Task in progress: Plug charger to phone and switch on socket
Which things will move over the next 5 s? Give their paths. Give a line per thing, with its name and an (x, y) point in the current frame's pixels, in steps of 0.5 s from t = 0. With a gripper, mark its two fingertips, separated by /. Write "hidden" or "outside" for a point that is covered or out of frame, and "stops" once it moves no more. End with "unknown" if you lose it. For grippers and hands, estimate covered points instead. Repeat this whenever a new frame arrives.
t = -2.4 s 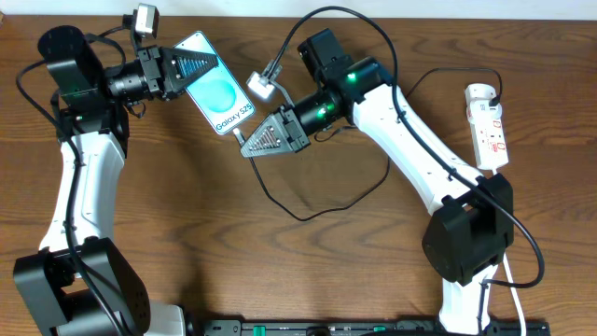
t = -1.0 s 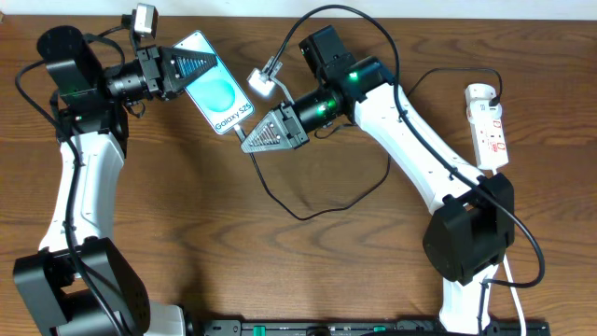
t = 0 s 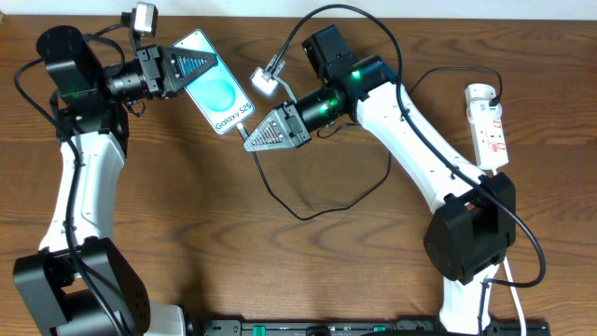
blue Galaxy phone: (213, 81) (213, 81) (212, 81) (212, 81) (213, 81) (214, 79) (215, 77) (215, 77) (219, 77) (222, 77) (229, 82)
robot's left gripper: (217, 61)/(217, 61) (217, 61)/(217, 61) (217, 61)/(217, 61) (217, 61)/(217, 61) (217, 61)/(217, 61) (219, 58)/(219, 58) (220, 57)/(220, 57) (220, 57)/(220, 57) (224, 57)/(224, 57) (227, 57)/(228, 57) (233, 58)/(233, 57)
robot's right gripper: (247, 146)/(247, 146) (246, 146)/(246, 146) (246, 146)/(246, 146) (246, 146)/(246, 146) (246, 145)/(246, 145) (247, 141)/(247, 141) (249, 138)/(249, 138) (250, 138)/(250, 138) (254, 135)/(254, 135) stops

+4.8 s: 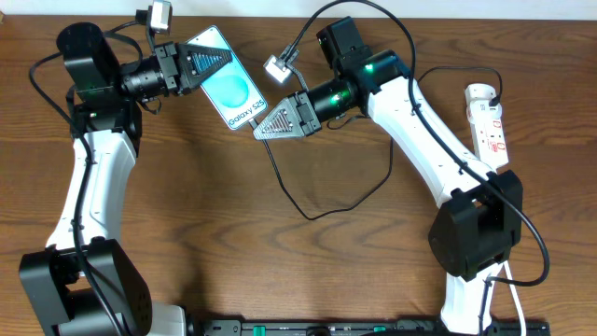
blue Galaxy phone: (226, 77) (235, 88) (228, 88) (194, 86) (196, 136) (203, 165) (211, 190) (215, 204) (216, 210) stops
black charger cable: (389, 175) (388, 176) (388, 175) (383, 175) (390, 184) (399, 191) (406, 196) (409, 197) (410, 198) stops
robot's left gripper: (233, 58)/(233, 57) (243, 66)/(244, 66) (233, 65)/(233, 65) (194, 66)/(194, 66) (193, 121)/(193, 120) (197, 154)/(198, 153) (209, 178)/(210, 177) (213, 195)/(214, 194) (213, 198)/(214, 198) (212, 204)/(213, 203) (208, 209)/(212, 206)
robot's right gripper: (256, 133)/(256, 133) (256, 131)/(257, 129) (256, 130)/(261, 126) (270, 118)/(274, 115) (270, 119)/(275, 117) (270, 119)/(275, 117) (270, 120)/(276, 118) (264, 125)/(273, 122) stops

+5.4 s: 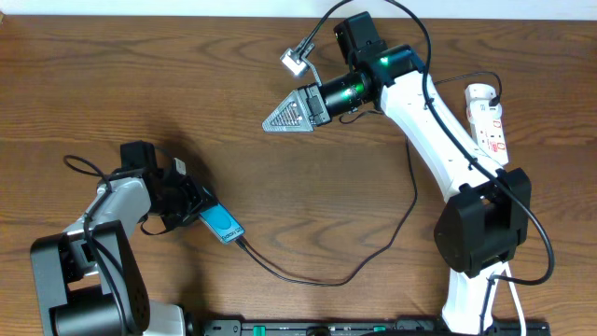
blue Galaxy phone: (216, 216) (218, 214) (225, 209) stops
robot's left gripper: (207, 210)/(214, 204) (207, 211)/(216, 203) (207, 215)/(218, 205) (207, 216)/(218, 205) (185, 184)/(210, 168) (179, 184)/(207, 169) (180, 187)/(208, 172) (180, 188)/(209, 172) (183, 191)/(210, 174) stops
robot's right gripper: (264, 126)/(274, 123) (264, 126)/(274, 123) (264, 127)/(274, 124) (265, 128)/(276, 125) (346, 117)/(372, 129) (461, 101)/(504, 122) (508, 74)/(551, 98) (494, 105)/(529, 122) (490, 98)/(525, 111) (465, 108)/(499, 120) (464, 109)/(498, 122)

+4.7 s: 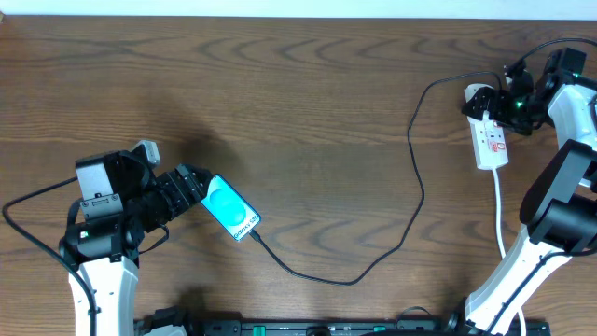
robot's left gripper: (183, 192)/(210, 174) (183, 192)/(211, 175) (183, 193)/(211, 176) (184, 194)/(211, 177) (184, 196)/(211, 178) (184, 196)/(211, 178) (184, 196)/(211, 178) (184, 196)/(211, 178) (180, 228)/(213, 211) (166, 174)/(204, 174) (114, 183)/(156, 176)
robot's right gripper: (464, 110)/(498, 122) (465, 108)/(497, 122) (460, 106)/(494, 121) (459, 107)/(493, 122) (465, 112)/(499, 132) (500, 99)/(546, 124) (505, 110)/(554, 136) stops

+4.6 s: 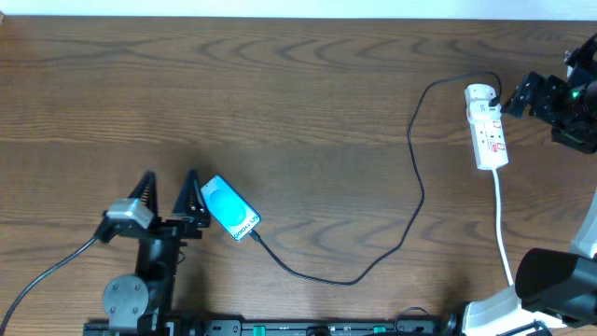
robot's left gripper: (152, 173)/(192, 173) (116, 184)/(157, 176) (134, 194)/(170, 182) (145, 199)/(180, 188) (148, 196)/(188, 190) (155, 193)/(197, 192) (161, 192)/(201, 193) stops
robot's right gripper: (505, 110)/(554, 136) (505, 110)/(554, 136) (505, 110)/(554, 136) (505, 110)/(554, 136) (505, 110)/(554, 136) (505, 110)/(554, 136) (505, 110)/(554, 136) (505, 110)/(554, 136) (504, 110)/(553, 135) (507, 47)/(581, 49) (447, 136)/(520, 113)

